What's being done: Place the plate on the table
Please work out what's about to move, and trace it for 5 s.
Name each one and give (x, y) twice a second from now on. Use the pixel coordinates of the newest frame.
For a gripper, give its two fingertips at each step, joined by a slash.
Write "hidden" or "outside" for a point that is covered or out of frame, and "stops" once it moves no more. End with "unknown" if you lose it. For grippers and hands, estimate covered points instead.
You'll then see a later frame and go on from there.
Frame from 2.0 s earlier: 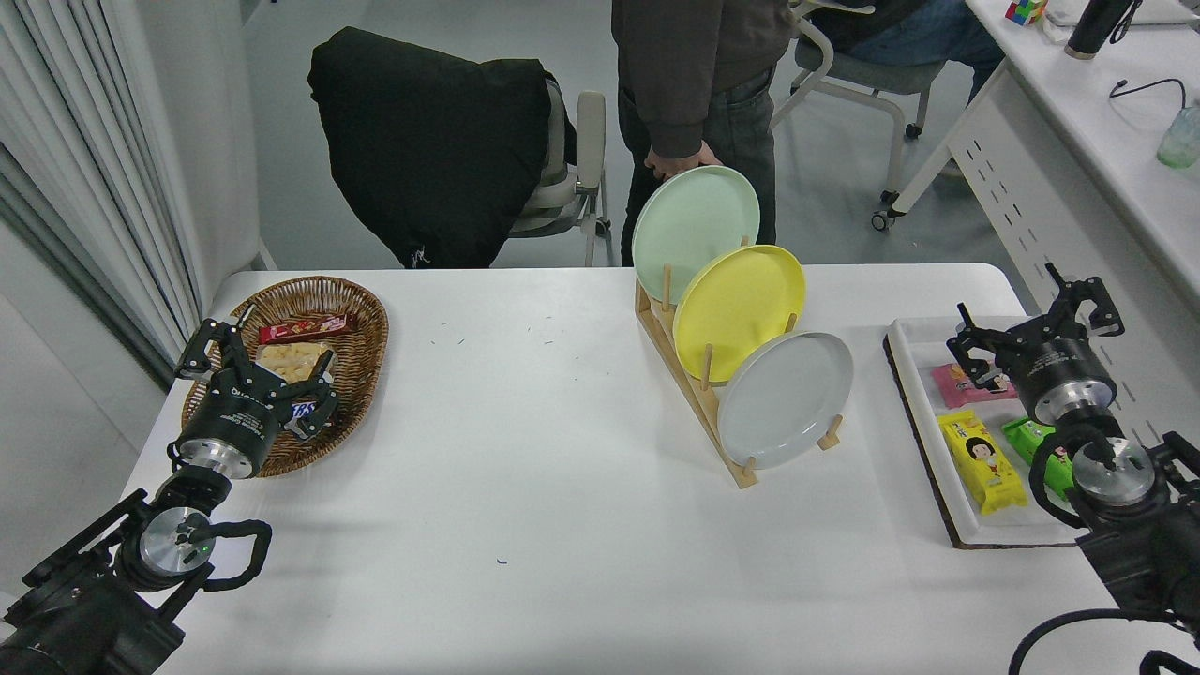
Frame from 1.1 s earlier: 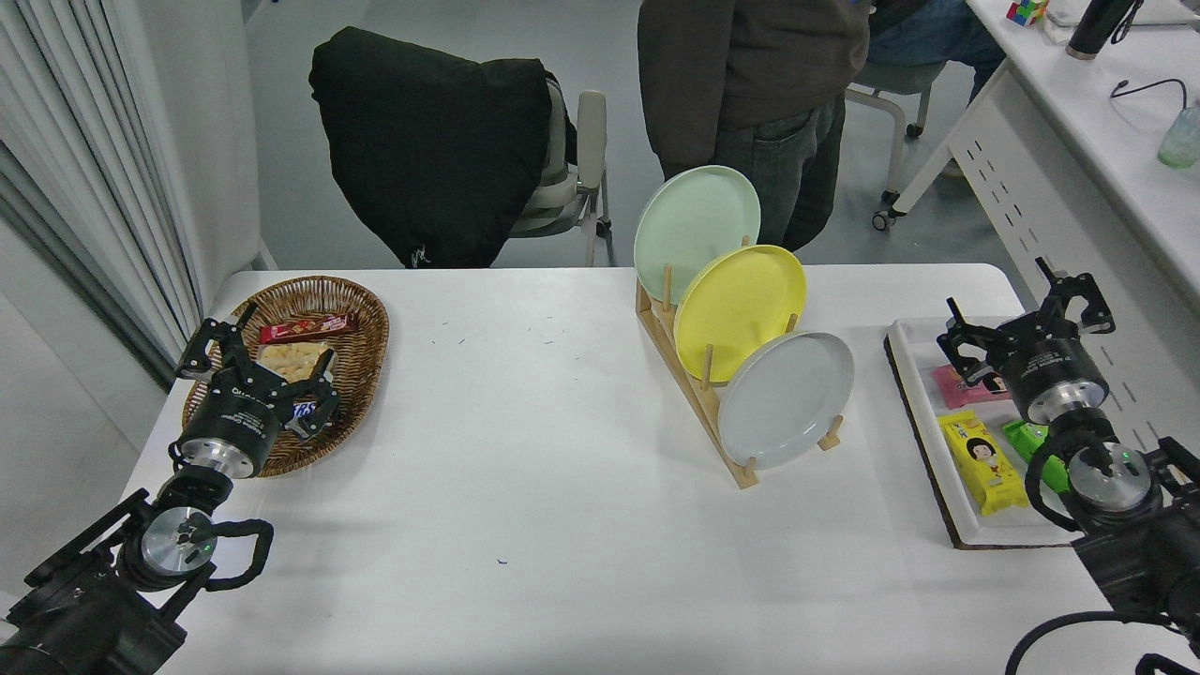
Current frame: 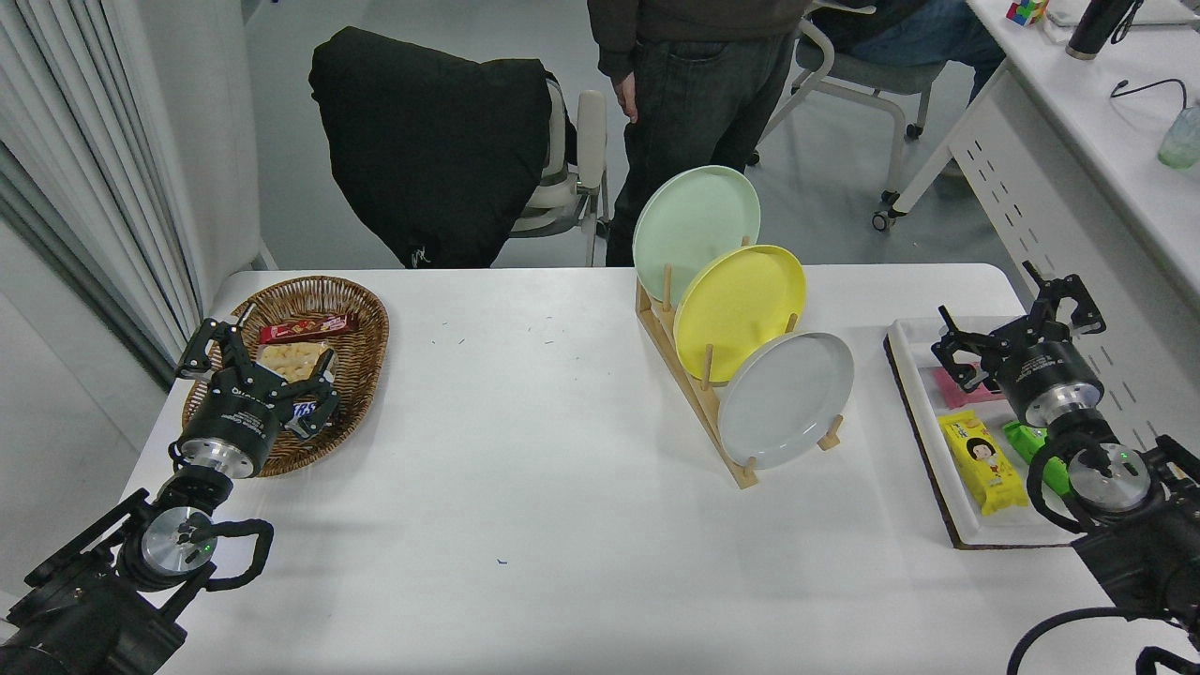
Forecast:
robot's right gripper: (1034, 269)/(955, 309) (1051, 258)/(969, 297) (1103, 234)/(1021, 282) (1107, 211)/(1051, 280) (1101, 243)/(1060, 320) (1094, 259)/(1083, 341) (1021, 236)/(1027, 316) (897, 266)/(919, 340) (832, 284)/(851, 362) (825, 296)/(845, 371) (797, 286)/(809, 364)

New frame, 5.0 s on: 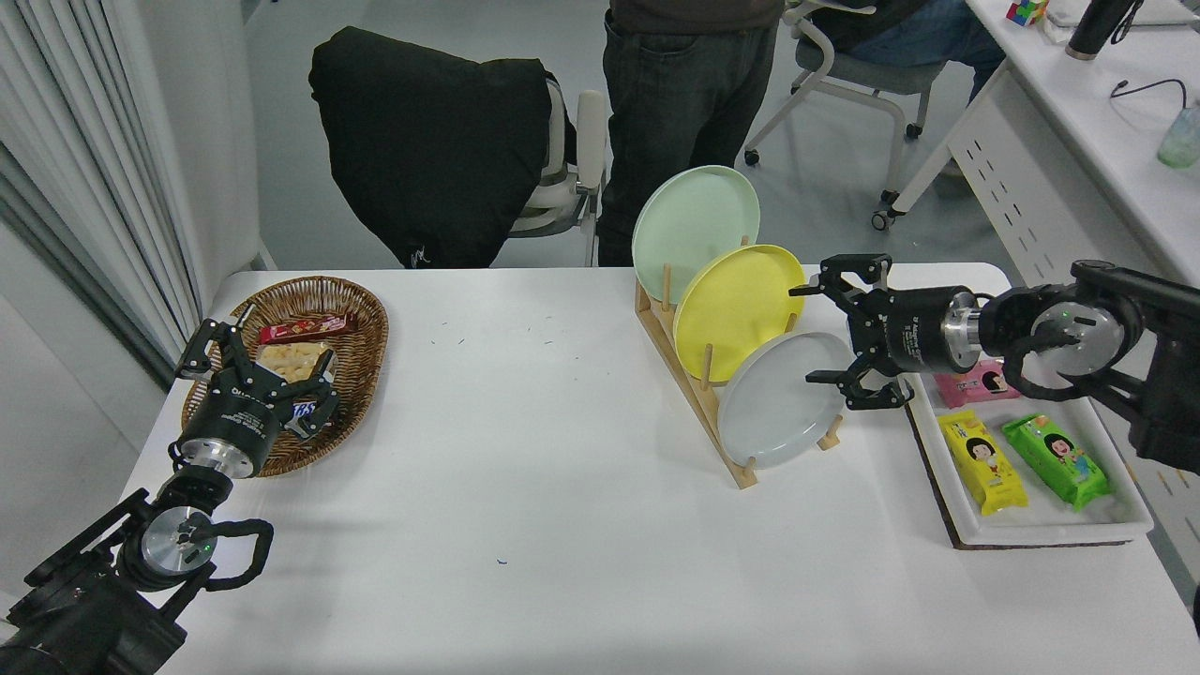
robot's right gripper: (794, 287)/(805, 365) (805, 260)/(813, 338) (806, 270)/(817, 346) (778, 288)/(789, 355) (775, 298)/(783, 346) (781, 311)/(789, 356) (783, 311)/(792, 354) (785, 316)/(790, 341) stops

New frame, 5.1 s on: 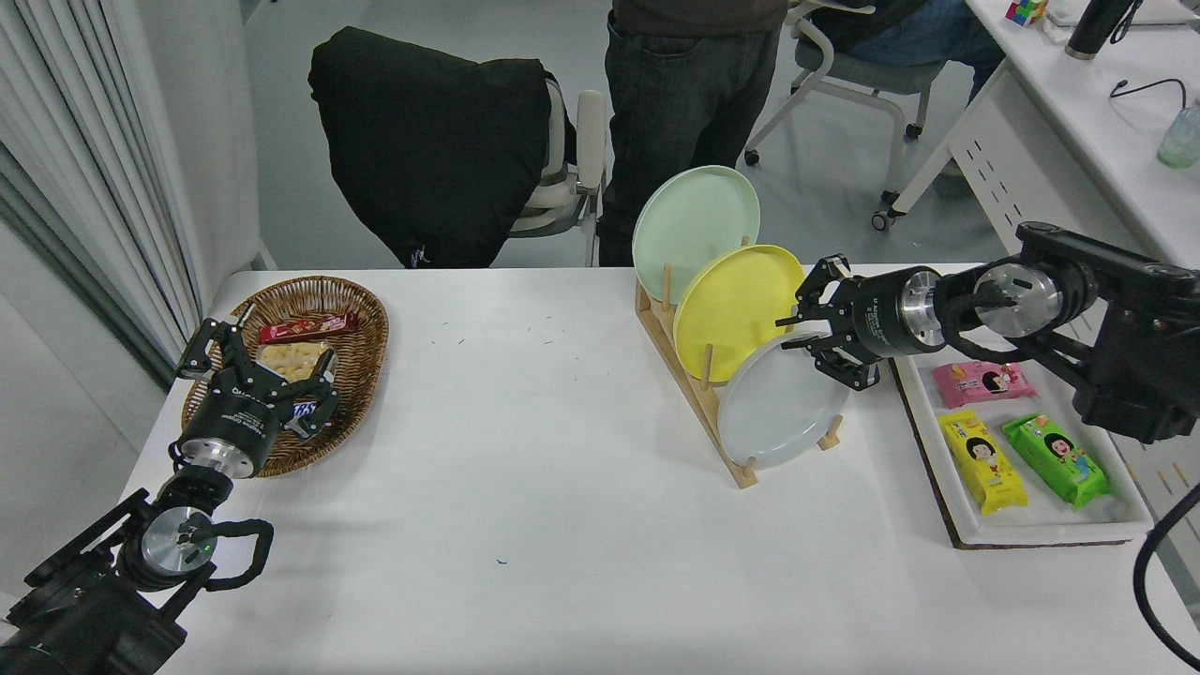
grey plate: (786, 399) (786, 399) (786, 396) (793, 392) (789, 388) (799, 355) (807, 322) (805, 249) (786, 202) (756, 237) (678, 263)
robot's right gripper: (785, 317)/(789, 335) (790, 320)/(792, 330) (790, 318)/(792, 324) (792, 319)/(792, 319) (788, 313)/(788, 313) (799, 277)/(799, 277) (812, 231)/(812, 231) (834, 143)/(834, 143) (796, 87)/(796, 87) (763, 126)/(763, 126) (682, 139)/(682, 139)

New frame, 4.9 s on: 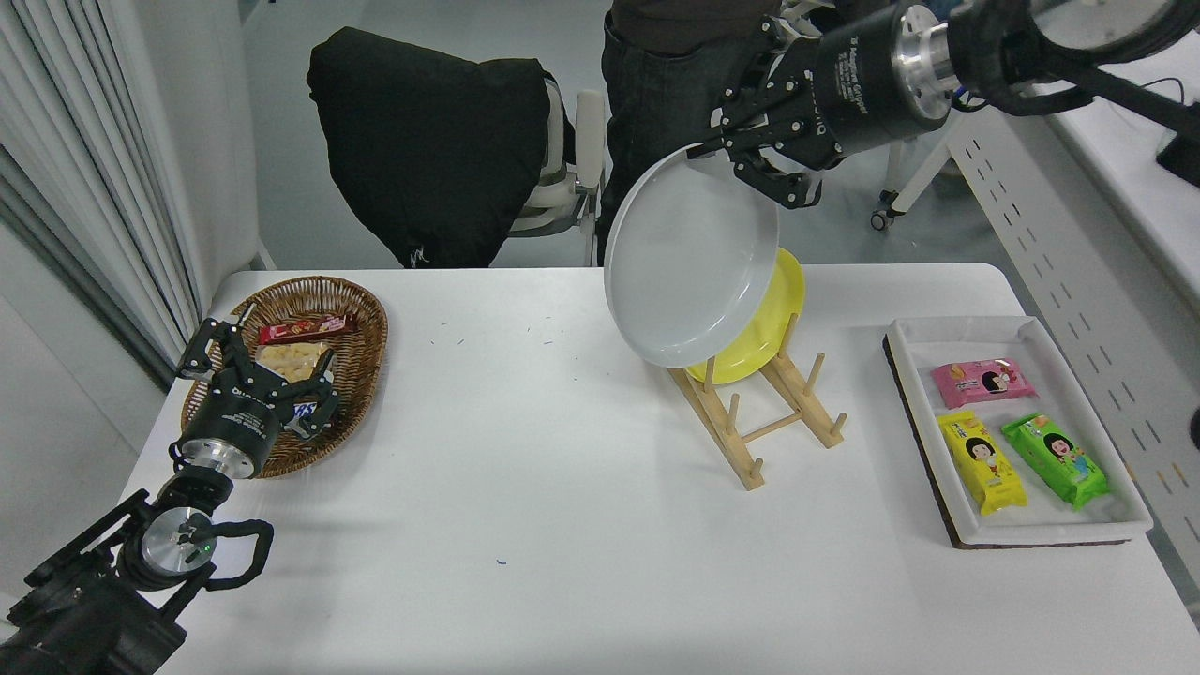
grey plate: (692, 255) (621, 294) (569, 355) (526, 382) (508, 411) (527, 426) (540, 410) (539, 438) (534, 483) (547, 516) (565, 528)
robot's right gripper: (697, 139)/(697, 139) (625, 187)/(625, 187) (582, 253)/(582, 253) (550, 286)/(550, 286) (540, 338)/(540, 338) (577, 350)/(577, 350) (598, 340)/(598, 340) (605, 380)/(605, 380) (600, 429)/(600, 429) (615, 467)/(615, 467) (634, 476)/(634, 476)

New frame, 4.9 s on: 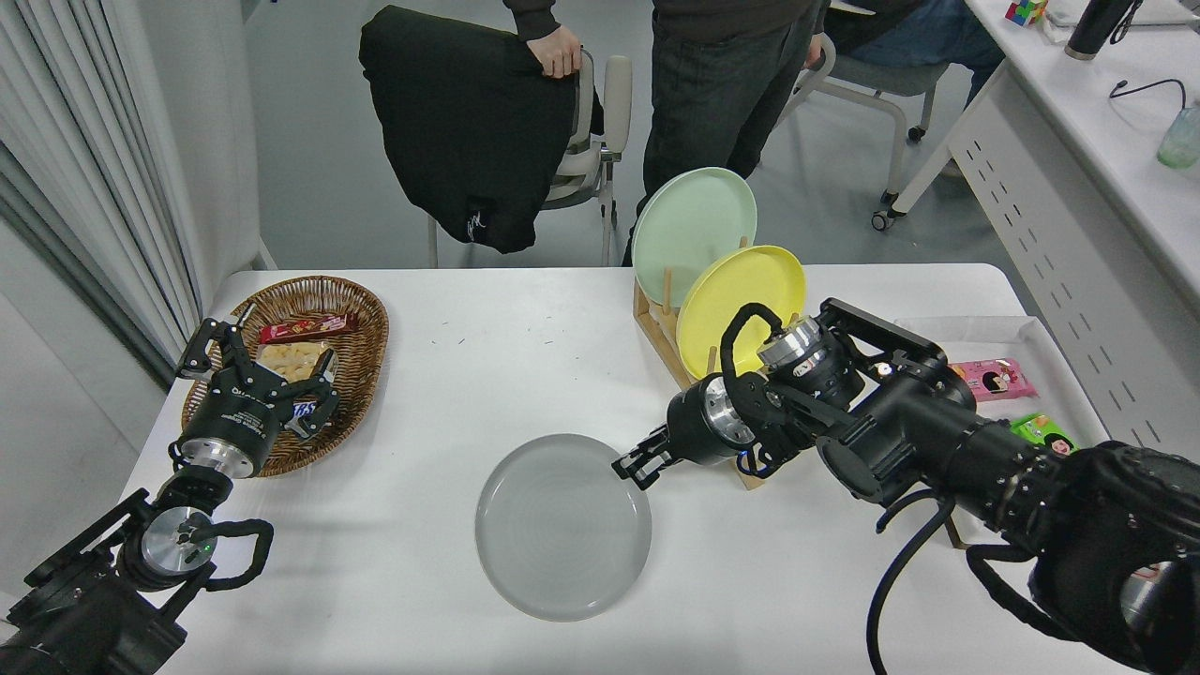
grey plate: (563, 527) (575, 532) (579, 534) (582, 533) (583, 533) (584, 536) (587, 540) (591, 547) stops
robot's right gripper: (630, 475)/(630, 475) (640, 483)/(640, 483) (643, 485)/(643, 485) (645, 482)/(645, 482) (646, 483)/(646, 483) (650, 486)/(650, 486) (661, 478)/(641, 496) (674, 465)/(640, 499) (676, 435)/(638, 486) (675, 402)/(646, 465) (650, 400)/(643, 472)

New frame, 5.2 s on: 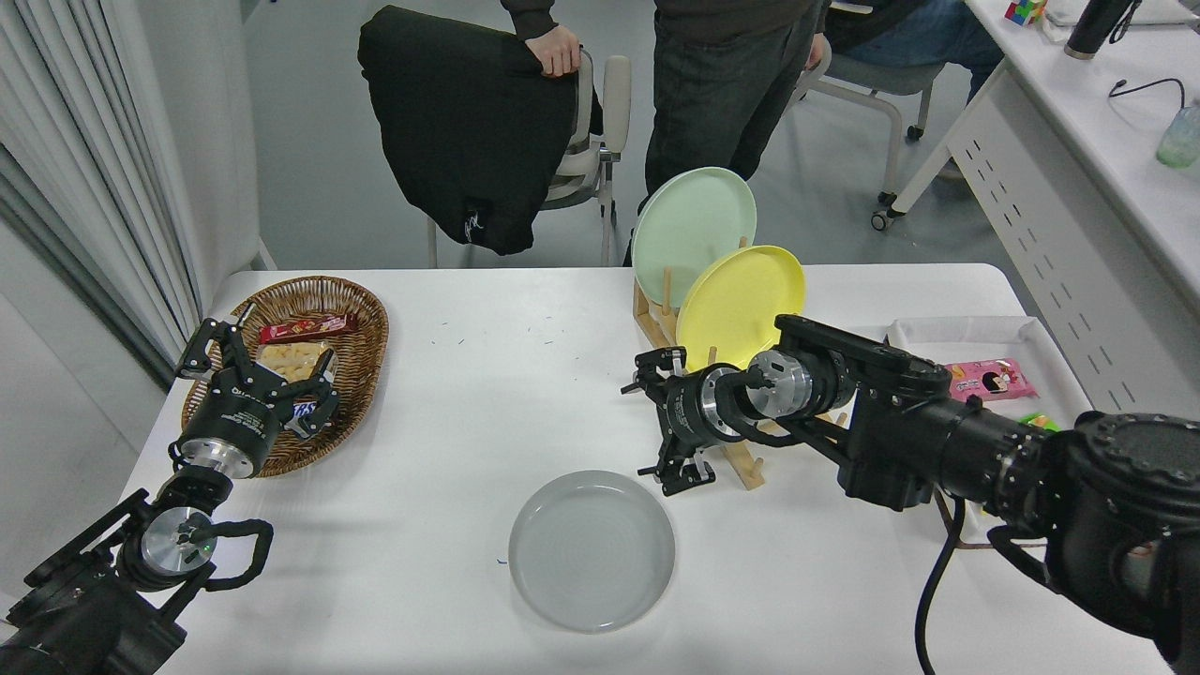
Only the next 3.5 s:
robot's right gripper: (638, 398)/(644, 472) (610, 340)/(639, 411) (619, 260)/(649, 334) (701, 140)/(708, 229) (847, 136)/(817, 217) (993, 153)/(939, 222) (988, 234)/(930, 291) (934, 323)/(887, 382)

